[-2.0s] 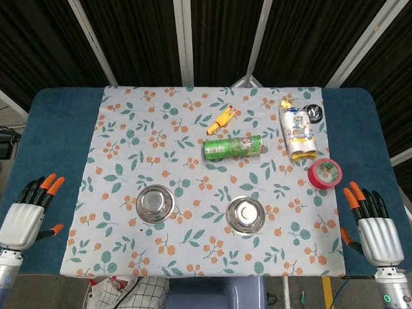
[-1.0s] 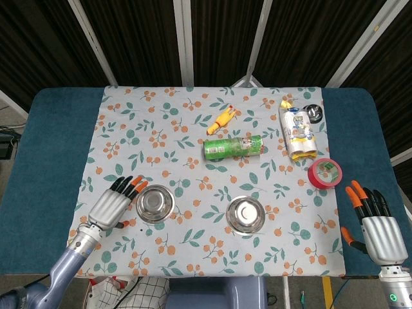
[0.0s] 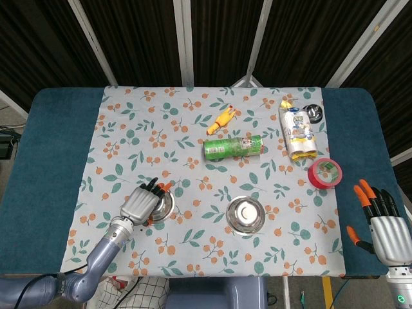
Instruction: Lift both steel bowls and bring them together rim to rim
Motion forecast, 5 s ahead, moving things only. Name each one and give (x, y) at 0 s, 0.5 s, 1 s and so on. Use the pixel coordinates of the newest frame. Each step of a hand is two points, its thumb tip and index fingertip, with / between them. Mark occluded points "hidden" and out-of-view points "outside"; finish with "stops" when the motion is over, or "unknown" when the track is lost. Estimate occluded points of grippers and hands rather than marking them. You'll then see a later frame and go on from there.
steel bowl: (155, 204) (155, 204) (156, 205) (156, 197) (142, 182) (132, 177) (129, 176) (130, 174) (129, 174) (129, 175) (138, 178)
steel bowl: (245, 215) (245, 215) (245, 215) (245, 215) (245, 215) (245, 215) (245, 215) (245, 215) (246, 215) (248, 212) (246, 202)
left robot hand: (151, 221)/(171, 183) (151, 221)/(169, 187) (152, 221)/(168, 189) (152, 215)/(167, 178) (139, 202)/(152, 162) (129, 198)/(140, 158) (126, 197)/(137, 157) (127, 194)/(138, 155) (127, 194)/(138, 155) (126, 195)/(138, 157) (135, 199)/(148, 160)
right robot hand: (348, 226)/(355, 185) (348, 226)/(355, 186) (347, 226)/(354, 186) (335, 227)/(337, 187) (289, 241)/(277, 204) (254, 246)/(236, 212) (249, 239)/(230, 207) (247, 234)/(228, 202) (248, 233)/(231, 201) (250, 230)/(235, 198) (247, 220)/(236, 185)

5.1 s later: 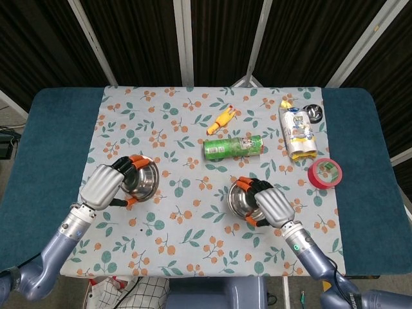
steel bowl: (140, 179) (153, 183) (167, 186) (177, 192) (180, 194) (182, 194) (183, 195) (183, 196) (183, 200) (170, 200) (159, 204)
steel bowl: (245, 199) (249, 178) (227, 185) (205, 191) (202, 191) (211, 188) (210, 190) (208, 193) (217, 189) (237, 187) (253, 203)
left robot hand: (137, 200)/(150, 161) (151, 204)/(163, 165) (164, 207)/(178, 171) (174, 214)/(190, 179) (176, 215)/(191, 181) (175, 217)/(192, 184) (176, 216)/(194, 184) (177, 218)/(196, 185) (175, 222)/(195, 191) (163, 221)/(183, 191) (153, 223)/(173, 195)
right robot hand: (246, 218)/(236, 182) (245, 191)/(247, 156) (223, 192)/(223, 165) (201, 199)/(201, 170) (198, 199)/(200, 170) (207, 195)/(208, 169) (206, 198)/(207, 170) (204, 202)/(205, 173) (213, 198)/(214, 168) (234, 201)/(233, 166) (251, 219)/(244, 187)

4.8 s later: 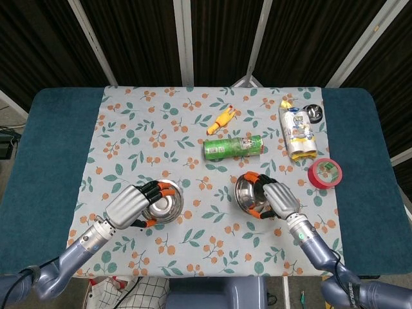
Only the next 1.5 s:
steel bowl: (162, 201) (155, 209) stops
steel bowl: (252, 194) (254, 215) (245, 225) (239, 232)
left robot hand: (156, 221)/(175, 192) (150, 226)/(169, 199) (148, 225)/(167, 191) (147, 225)/(165, 187)
right robot hand: (249, 211)/(245, 176) (255, 232)/(242, 203) (241, 240)/(231, 204) (233, 245)/(224, 205)

